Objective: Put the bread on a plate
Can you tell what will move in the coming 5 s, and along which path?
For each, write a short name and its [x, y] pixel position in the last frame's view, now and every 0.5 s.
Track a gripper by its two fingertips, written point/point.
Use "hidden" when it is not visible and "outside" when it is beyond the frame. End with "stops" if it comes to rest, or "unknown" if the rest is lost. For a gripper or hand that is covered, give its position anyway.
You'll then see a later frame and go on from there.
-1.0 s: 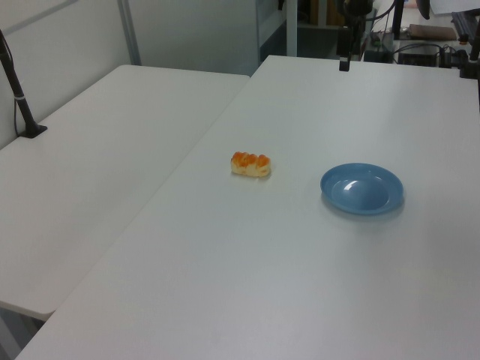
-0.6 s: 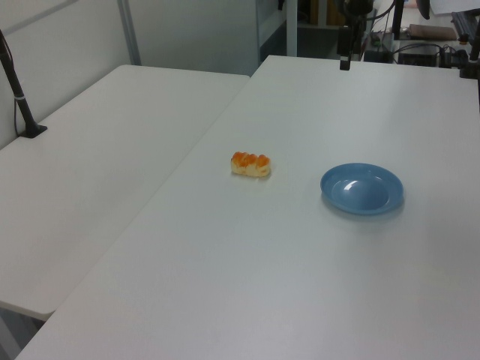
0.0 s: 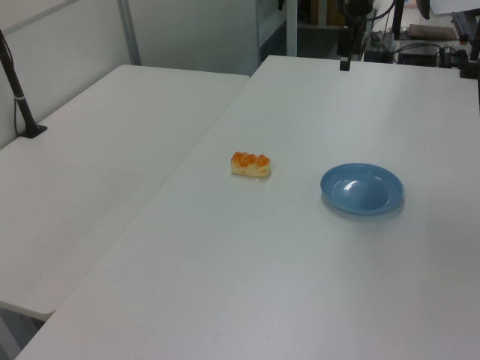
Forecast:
orange-topped bread roll: [251, 164] [251, 164] [251, 164] [251, 164] [251, 164] [249, 166] [259, 153] [311, 151] [350, 170] [362, 184] [364, 187]
gripper: [354, 54]/[344, 70] [346, 60]/[335, 76] [316, 77]/[305, 93] [285, 113]/[275, 131] [264, 150]/[250, 167] [254, 159]/[243, 173] [251, 151]/[242, 161] [309, 142]/[303, 153] [352, 169]/[350, 181] [358, 172]/[355, 189] [354, 148]/[350, 167]

